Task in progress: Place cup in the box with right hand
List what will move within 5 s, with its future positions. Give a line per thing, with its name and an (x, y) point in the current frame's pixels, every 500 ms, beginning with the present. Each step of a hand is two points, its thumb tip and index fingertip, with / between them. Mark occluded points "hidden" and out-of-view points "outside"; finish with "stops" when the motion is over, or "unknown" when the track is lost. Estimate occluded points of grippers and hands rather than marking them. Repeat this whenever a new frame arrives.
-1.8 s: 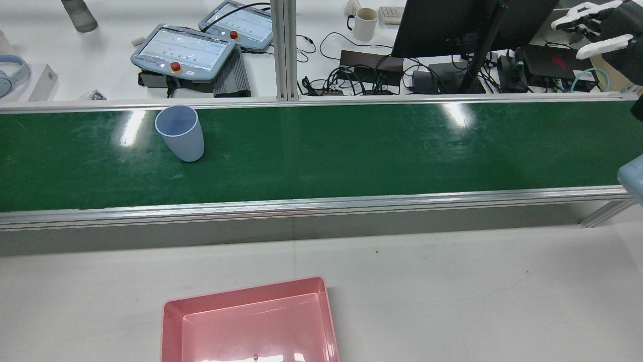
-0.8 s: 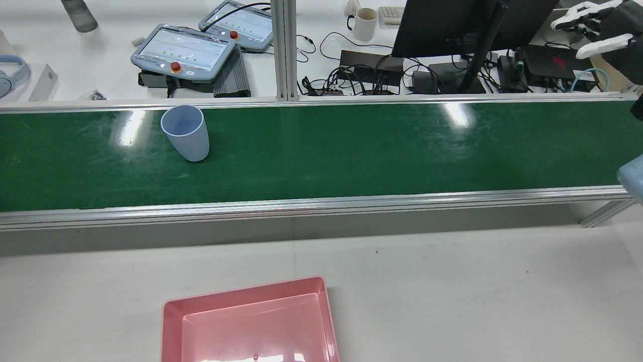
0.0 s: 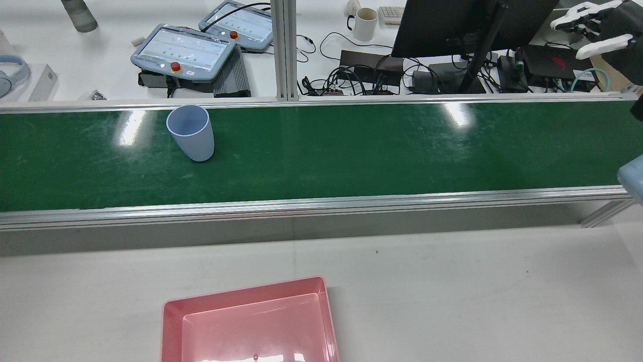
light blue plastic cup: (191, 133) (194, 133) (197, 132) (200, 132) (203, 132) (206, 132) (209, 132) (213, 132) (216, 132) (219, 132) (222, 132)

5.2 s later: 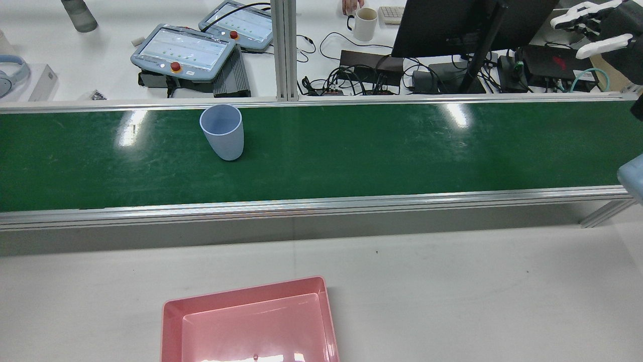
light blue plastic cup: (223, 132) (226, 131) (229, 131) (231, 131) (235, 131) (238, 131) (240, 131) (243, 131) (246, 131) (250, 131) (253, 131)

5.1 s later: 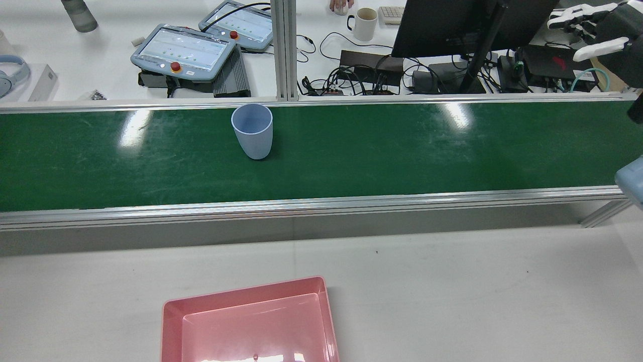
light blue plastic cup: (253, 131) (255, 131) (258, 131) (262, 130) (265, 130) (268, 130) (271, 130) (274, 130) (277, 130) (280, 130) (283, 130)
robot hand: (574, 59)/(548, 25) (573, 59)/(548, 26) (577, 43)/(549, 13) (548, 47)/(526, 15) (517, 80)/(491, 31) (481, 104)/(458, 50) (470, 106)/(459, 60) (481, 108)/(466, 66) (461, 104)/(446, 66) (416, 109)/(403, 70) (377, 124)/(369, 80)

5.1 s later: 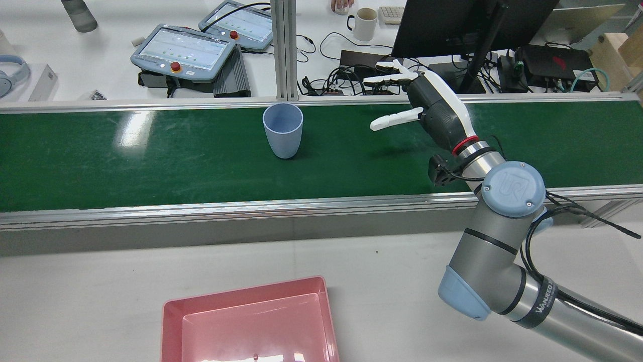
light blue plastic cup: (283, 130) (286, 130) (289, 129) (292, 129) (295, 129) (298, 129) (301, 129) (304, 129) (307, 129) (310, 129) (312, 129)
robot hand: (371, 127)/(364, 81) (343, 128)/(338, 81) (335, 141)/(330, 91) (330, 149)/(325, 98) (331, 149)/(327, 99) (331, 148)/(327, 98) (331, 145)/(328, 98) (330, 145)/(327, 98) (329, 146)/(325, 98) stops

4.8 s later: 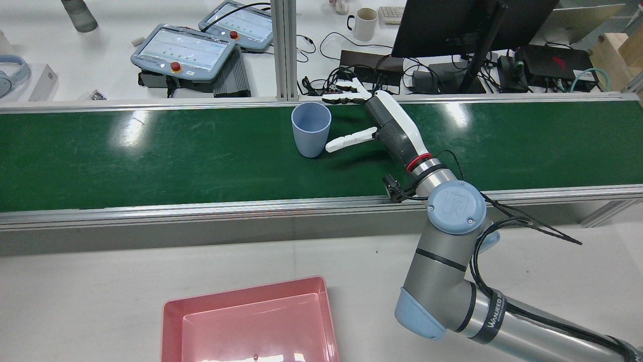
light blue plastic cup: (311, 129) (314, 129) (318, 129) (321, 129) (323, 129) (326, 129) (329, 129) (332, 128) (332, 129) (332, 132) (322, 160)
robot hand: (327, 149)/(321, 98) (326, 150)/(321, 98) (325, 151)/(321, 99) (323, 150)/(320, 100) (322, 149)/(320, 100) (321, 150)/(320, 101) (321, 150)/(321, 101) (319, 149)/(325, 100) (317, 147)/(325, 100) (315, 146)/(325, 101) (306, 179)/(306, 134)

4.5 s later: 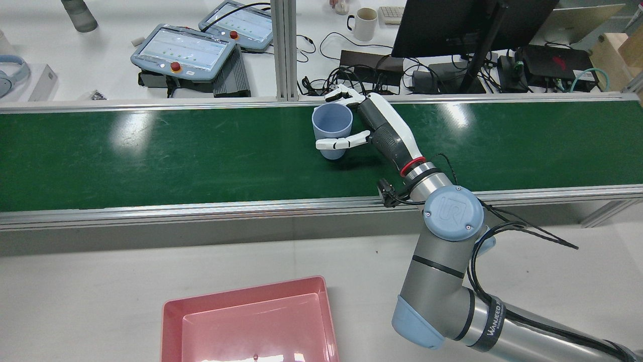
light blue plastic cup: (333, 131) (323, 159) (313, 187) (296, 227) (282, 259) (277, 273) (287, 302) (299, 333) (309, 356) stops
robot hand: (315, 145)/(325, 100) (307, 177)/(306, 132) (298, 210)/(287, 165) (282, 253)/(267, 208) (268, 290)/(252, 240) (264, 306)/(246, 255) (265, 319)/(243, 255) (266, 333)/(240, 254) (287, 321)/(260, 237) (365, 233)/(348, 171) (443, 145)/(437, 104)

